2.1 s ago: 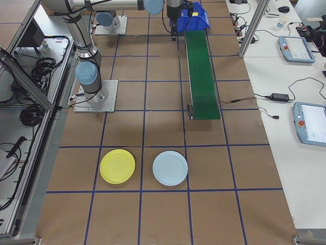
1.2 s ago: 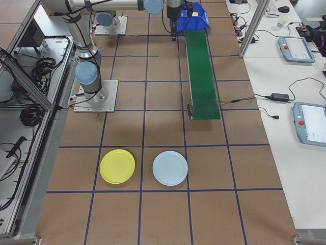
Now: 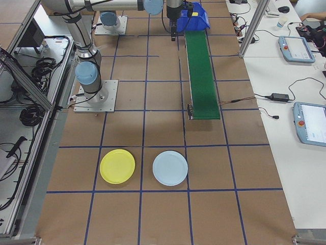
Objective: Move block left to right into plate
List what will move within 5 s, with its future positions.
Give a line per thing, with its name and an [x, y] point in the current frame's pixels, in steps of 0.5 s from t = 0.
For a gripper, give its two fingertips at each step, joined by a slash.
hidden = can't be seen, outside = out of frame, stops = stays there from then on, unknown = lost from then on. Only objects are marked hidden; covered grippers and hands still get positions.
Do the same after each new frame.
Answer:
purple block: hidden hidden hidden hidden hidden hidden hidden [195, 30] [195, 32] [195, 36] [196, 40]
robot's left gripper: outside [181, 3]/[181, 10] [179, 12]/[179, 18] [177, 21]/[177, 24] [182, 12]/[182, 15] outside [191, 13]/[190, 15] [192, 30]/[192, 34] [194, 30]/[193, 37] [195, 18]/[195, 26] [196, 4]/[197, 12]

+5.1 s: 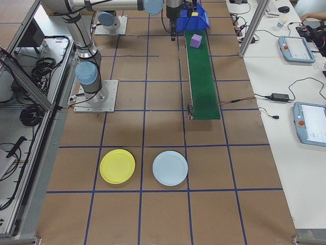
purple block: [196, 41] [196, 44] [197, 47] [197, 50] [197, 53] [198, 56] [198, 59] [199, 62] [200, 66] [200, 70] [201, 74]
yellow block: [194, 16] [194, 16] [194, 16] [195, 13] [195, 8] [196, 8] [196, 20] [196, 32] hidden hidden hidden
robot's left gripper: [196, 3]/[196, 10] [195, 6]/[196, 13] [195, 12]/[194, 19] [195, 19]/[195, 21] [197, 7]/[197, 9] [197, 7]/[197, 9] [197, 27]/[196, 30] [198, 29]/[196, 36] [196, 13]/[195, 21] outside outside
robot's right gripper: [174, 31]/[174, 41] [174, 31]/[174, 41] [174, 31]/[174, 41] [174, 31]/[173, 41] [173, 32]/[173, 42] [173, 31]/[173, 41] [173, 31]/[173, 41] [173, 31]/[173, 41] [174, 32]/[174, 42] [183, 48]/[181, 59] [193, 70]/[190, 82]

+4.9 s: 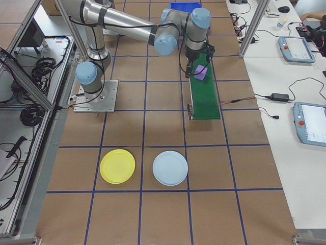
purple block: [201, 72] [202, 76] [202, 80] [202, 84] [202, 89] [199, 98] [196, 107] [189, 123] [172, 155] [166, 165] [165, 166]
yellow block: hidden hidden hidden hidden [199, 53] [199, 57] [200, 60] [200, 64] [201, 68] [201, 72] [202, 76]
robot's right gripper: [190, 65]/[187, 77] [199, 74]/[196, 87] [201, 74]/[199, 87] [204, 76]/[202, 89] [206, 80]/[204, 91] [203, 85]/[202, 91] [201, 93]/[201, 99] [190, 124]/[191, 130] [172, 156]/[174, 166] [167, 158]/[169, 175] [169, 148]/[172, 165]

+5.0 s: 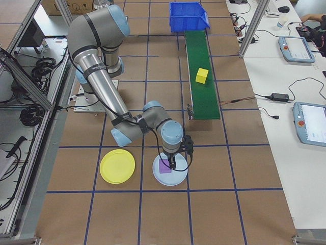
yellow block: [202, 76] hidden hidden hidden [204, 91] [202, 94] [199, 100] [173, 119] [144, 140] [115, 160] [111, 164]
robot's right gripper: [169, 149]/[172, 166] [188, 115]/[190, 130] [202, 86]/[202, 99] [207, 79]/[206, 92] [205, 85]/[204, 94] [203, 91]/[203, 96] [198, 98]/[199, 104] [171, 132]/[171, 139] [129, 155]/[127, 163] [112, 156]/[106, 173] [112, 156]/[105, 173]

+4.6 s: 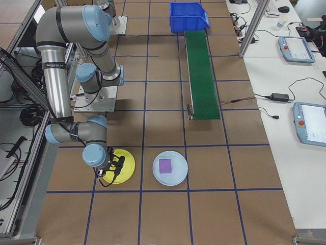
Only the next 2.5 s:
robot's right gripper: [112, 156]/[105, 173] [112, 156]/[106, 173] [127, 147]/[122, 165] [153, 121]/[152, 137] [172, 83]/[173, 97] [173, 47]/[175, 58]

